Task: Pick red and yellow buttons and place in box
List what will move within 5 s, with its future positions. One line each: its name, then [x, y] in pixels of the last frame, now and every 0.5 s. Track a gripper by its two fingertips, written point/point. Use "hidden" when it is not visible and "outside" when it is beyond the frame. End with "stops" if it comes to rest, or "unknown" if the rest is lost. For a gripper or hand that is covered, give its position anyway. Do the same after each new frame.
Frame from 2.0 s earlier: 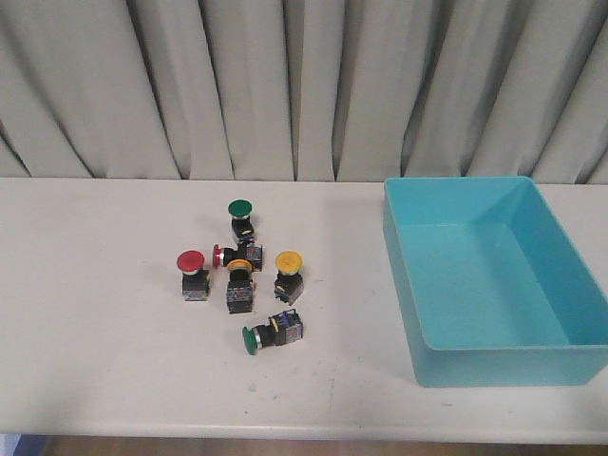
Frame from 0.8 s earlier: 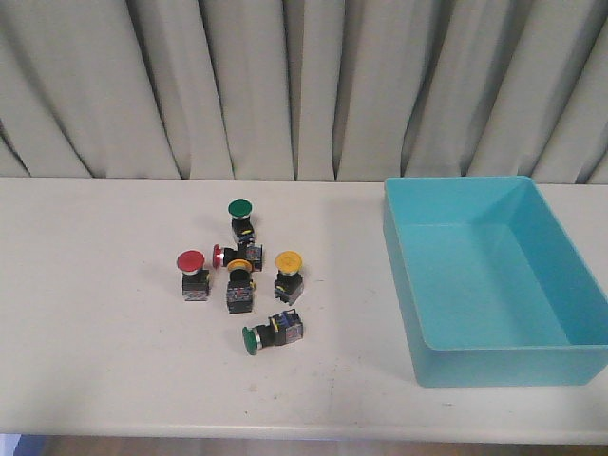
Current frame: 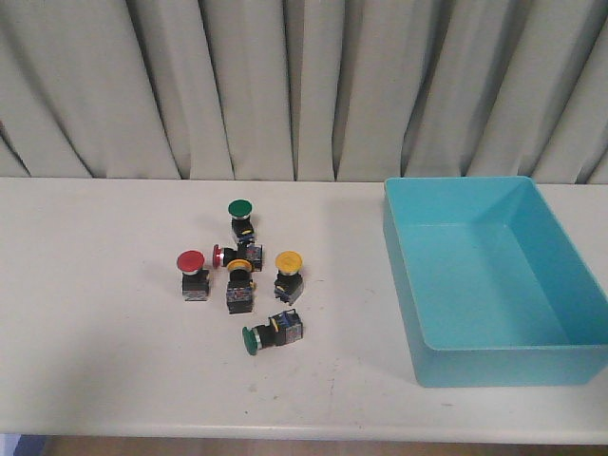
red push button: [193, 276] [193, 276] [193, 276] [193, 276] [193, 276] [194, 276] [223, 234] [251, 185] [265, 159] [276, 146] [284, 136]
robot's left gripper: outside [12, 163]/[34, 164] [86, 122]/[124, 137] [158, 191]/[186, 200] [175, 251]/[200, 258] [186, 273]/[206, 280] [189, 258]/[203, 263] [231, 186]/[239, 187] [236, 155]/[239, 149] [270, 160]/[272, 153] [269, 139]/[270, 130]
robot's right gripper: outside outside outside outside [606, 210]/outside [606, 212]/outside [598, 225]/outside [418, 177]/[469, 151] [288, 187]/[336, 144] [258, 173]/[305, 131] [267, 182]/[301, 150]

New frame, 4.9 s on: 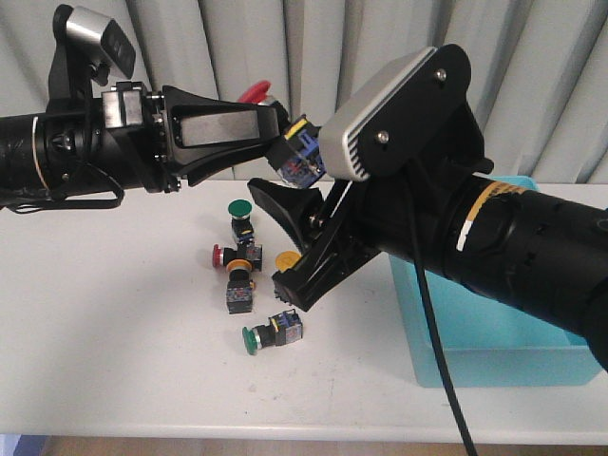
red push button: [284, 136] [284, 135] [283, 134] [467, 92] [478, 217] [465, 264] [462, 275] [459, 286] stops
robot's left gripper: [269, 140]/[270, 130] [270, 142]/[270, 134] [266, 184]/[272, 177] [259, 210]/[271, 210] [254, 224]/[266, 228] [255, 224]/[265, 228] [252, 217]/[264, 220] [231, 202]/[246, 213] [205, 198]/[224, 209] [261, 136]/[290, 151] [272, 221]/[298, 234]
robot's right gripper: [263, 185]/[303, 147] [273, 172]/[298, 149] [275, 181]/[298, 157] [468, 78]/[497, 65] [469, 249]/[488, 246] [458, 293]/[476, 290] [451, 262]/[495, 255] [486, 175]/[539, 157] [503, 261]/[546, 206] [528, 294]/[576, 243] [534, 292]/[583, 242]

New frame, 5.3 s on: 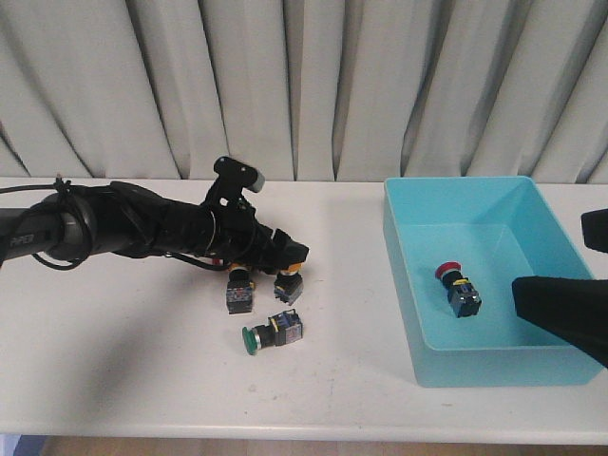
yellow push button: [289, 277] [289, 277] [289, 277] [289, 277] [289, 277] [300, 247] [314, 210] [334, 152] [358, 81] [364, 54] [363, 53]
robot's left gripper: [274, 237]/[299, 251] [278, 239]/[303, 252] [281, 247]/[306, 258] [281, 247]/[306, 258] [281, 257]/[306, 267] [286, 259]/[300, 265] [293, 190]/[309, 193] [338, 108]/[348, 101] [339, 51]/[345, 35] [336, 28]/[340, 8] [336, 27]/[340, 6]
robot's right gripper: [534, 292]/[584, 242] [535, 291]/[585, 243] [535, 291]/[585, 243] [535, 291]/[585, 243] [535, 291]/[585, 243] [535, 291]/[585, 243] [530, 272]/[580, 218] [432, 152]/[471, 90] [413, 92]/[454, 37] [379, 91]/[416, 42] [343, 95]/[387, 42]

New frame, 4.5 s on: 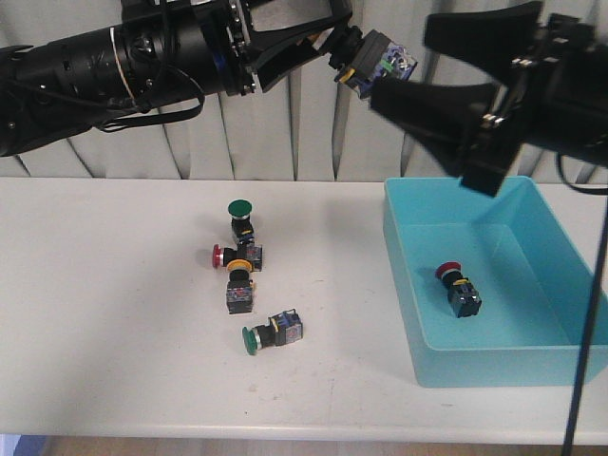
yellow push button: [364, 53] [363, 53] [370, 48] [383, 42] [462, 56] [491, 157] [483, 239] [480, 283] stops
robot's left gripper: [336, 28]/[340, 8] [336, 27]/[340, 6] [336, 26]/[340, 5] [335, 94]/[350, 80] [324, 140]/[344, 142] [326, 161]/[334, 163] [329, 166]/[333, 168] [329, 166]/[333, 168] [315, 160]/[318, 161] [217, 121]/[218, 121] [177, 116]/[177, 116]
robot's right gripper: [377, 92]/[415, 43] [343, 95]/[387, 42] [353, 83]/[378, 53] [354, 89]/[379, 59] [523, 31]/[564, 15] [479, 177]/[508, 170] [482, 272]/[507, 271] [471, 284]/[499, 285] [451, 196]/[489, 195] [543, 53]/[543, 53] [596, 234]/[596, 234]

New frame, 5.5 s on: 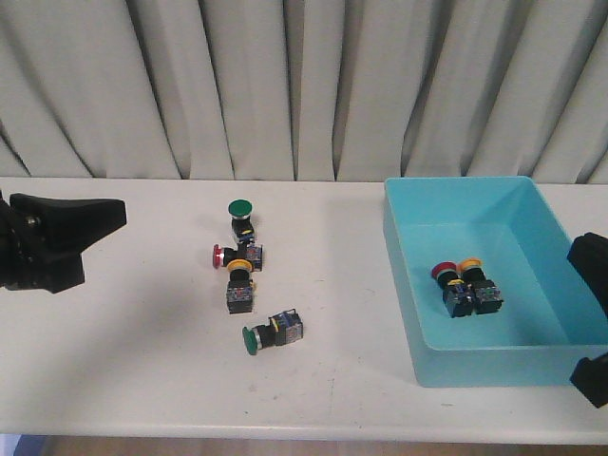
robot's left gripper: [110, 211]/[110, 211] [116, 219]/[116, 219] [120, 269]/[120, 269] [8, 272]/[8, 272] [8, 300]/[8, 300] outside outside outside stops
robot's right gripper: [580, 256]/[580, 256] [579, 256]/[579, 256] [579, 256]/[579, 256] [579, 256]/[579, 256] [579, 256]/[579, 256] [579, 256]/[579, 256] [579, 256]/[579, 256] [579, 256]/[579, 256] [578, 257]/[578, 257] outside outside

